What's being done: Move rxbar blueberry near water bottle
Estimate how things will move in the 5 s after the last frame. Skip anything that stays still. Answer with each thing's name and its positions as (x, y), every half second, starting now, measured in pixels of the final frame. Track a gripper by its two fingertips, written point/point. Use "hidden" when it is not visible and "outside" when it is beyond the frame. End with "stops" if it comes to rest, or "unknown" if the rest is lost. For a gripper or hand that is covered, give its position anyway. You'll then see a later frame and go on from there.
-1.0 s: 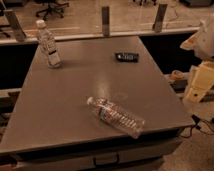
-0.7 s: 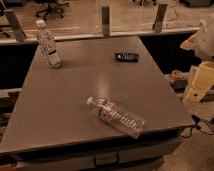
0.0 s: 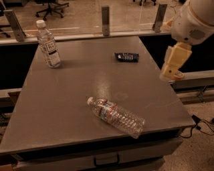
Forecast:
dark blue RXBAR snack bar: (127, 57) (127, 57) (127, 57) (127, 57) (127, 57) (127, 57) (127, 57) (126, 55) (129, 47) (128, 50) (128, 58)
robot gripper with yellow fingers: (161, 29)/(164, 79) (148, 16)/(145, 62) (149, 21)/(143, 64) (148, 28)/(139, 65) (141, 37)/(130, 65) (136, 44)/(126, 65) (131, 53)/(126, 64) (130, 51)/(127, 59) (132, 44)/(130, 49) (131, 46)/(129, 52) (132, 53)/(131, 60)

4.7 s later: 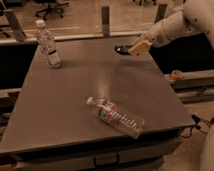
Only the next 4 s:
dark blue RXBAR snack bar: (127, 50) (129, 62) (131, 73) (133, 83) (134, 89) (134, 95) (135, 97) stops
robot gripper with yellow fingers: (130, 46)/(129, 53) (133, 56)/(133, 64) (135, 66)/(137, 75) (137, 74)/(140, 85) (136, 79)/(141, 91) (135, 84)/(141, 96) (138, 75)/(150, 99) (153, 54)/(165, 91) (184, 23)/(184, 66)

